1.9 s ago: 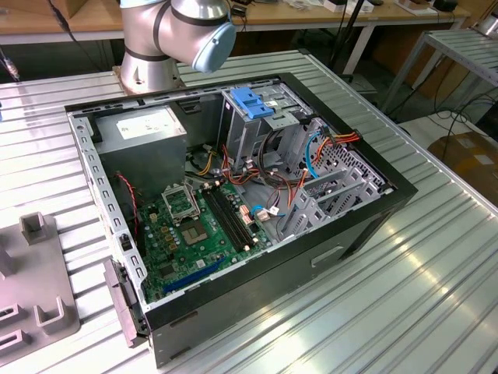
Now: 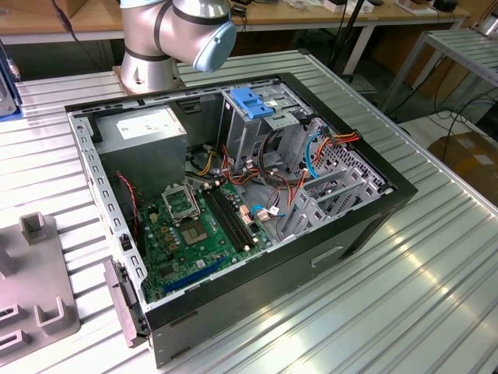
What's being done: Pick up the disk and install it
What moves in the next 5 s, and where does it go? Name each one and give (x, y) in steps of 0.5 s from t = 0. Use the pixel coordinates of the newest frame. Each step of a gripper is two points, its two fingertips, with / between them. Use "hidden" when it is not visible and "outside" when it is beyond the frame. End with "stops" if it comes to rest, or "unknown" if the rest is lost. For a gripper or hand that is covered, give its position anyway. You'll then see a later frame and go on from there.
hard disk in blue caddy: (5, 84) (7, 78) (9, 73) (11, 68) (13, 64) (15, 61) (16, 58) (18, 56) (21, 54) (24, 52) (28, 50)

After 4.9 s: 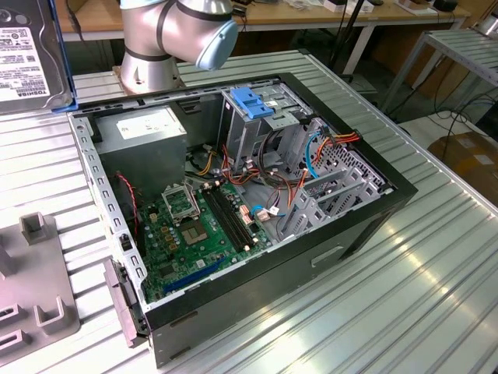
hard disk in blue caddy: (27, 50) (31, 49) (34, 48) (38, 47) (42, 47) (49, 47) (56, 46) (65, 45) (73, 45) (81, 44) (90, 44)
gripper: outside outside outside outside outside outside (4, 3)/(8, 17) (16, 3)/(19, 17) (29, 3)/(33, 16) (38, 3)/(42, 16) (47, 2)/(52, 15)

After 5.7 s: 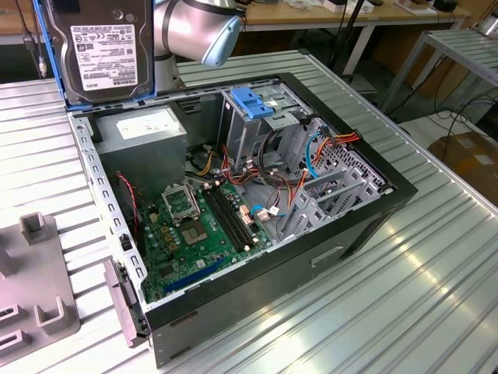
hard disk in blue caddy: (101, 44) (112, 43) (124, 43) (136, 42) (148, 41) (155, 42) (162, 42) (170, 43) (176, 45) stops
gripper: (64, 2)/(69, 15) (74, 2)/(80, 14) (88, 2)/(94, 14) (101, 1)/(108, 13) (117, 1)/(124, 13) (124, 2)/(132, 14) (132, 3)/(140, 15) (141, 5)/(150, 17) (146, 7)/(154, 18) stops

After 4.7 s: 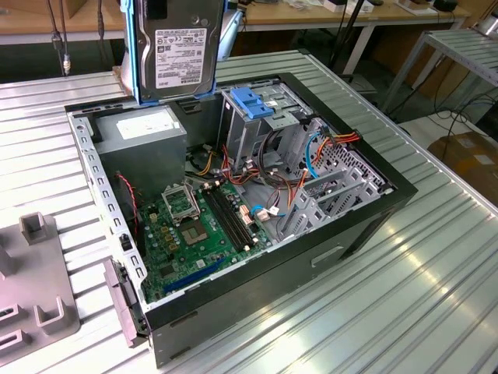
hard disk in blue caddy: (178, 46) (178, 46) (179, 47) (181, 49) (183, 51) (185, 53) (188, 56) (192, 61) (196, 65) (200, 70) (206, 76)
gripper: (149, 7)/(157, 19) (150, 7)/(158, 19) (150, 8)/(159, 19) (152, 10)/(161, 21) (154, 12)/(163, 24) (156, 14)/(165, 27) (159, 18)/(168, 30) (162, 22)/(172, 35) (168, 28)/(178, 42) (171, 33)/(182, 47) (176, 39)/(187, 53)

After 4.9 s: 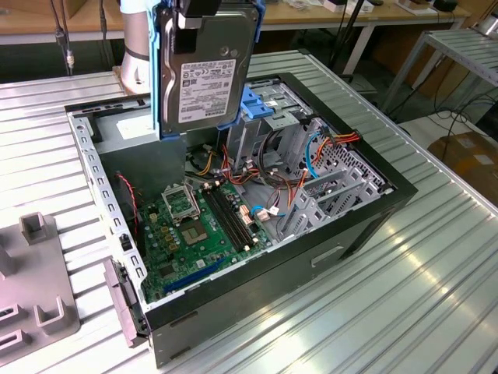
hard disk in blue caddy: (205, 75) (210, 81) (217, 90) (226, 100) (238, 103) (252, 105) (268, 105) (281, 105) (291, 104) (297, 104) (304, 104)
gripper: (175, 37)/(186, 52) (180, 43)/(191, 58) (187, 52)/(199, 68) (195, 62)/(208, 79) (206, 69)/(219, 86) (224, 70)/(238, 87) (240, 71)/(255, 88) (259, 71)/(273, 88) (272, 72)/(287, 88) (282, 73)/(297, 88) (286, 73)/(301, 88)

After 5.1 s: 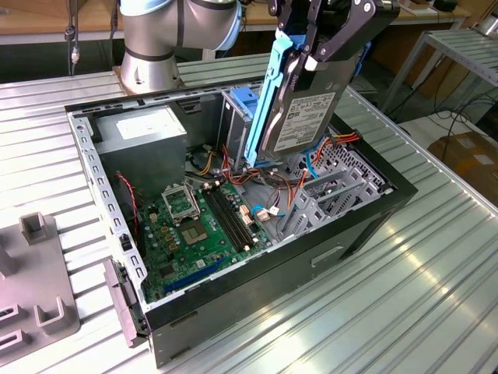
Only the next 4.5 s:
hard disk in blue caddy: (305, 104) (307, 104) (309, 104) (313, 103) (328, 105) (344, 107) (351, 107) (355, 107) stops
gripper: (286, 72)/(301, 88) (286, 72)/(301, 88) (287, 72)/(302, 88) (293, 72)/(309, 87) (311, 71)/(326, 86) (330, 79)/(346, 93) (339, 79)/(355, 93) (345, 78)/(361, 92) stops

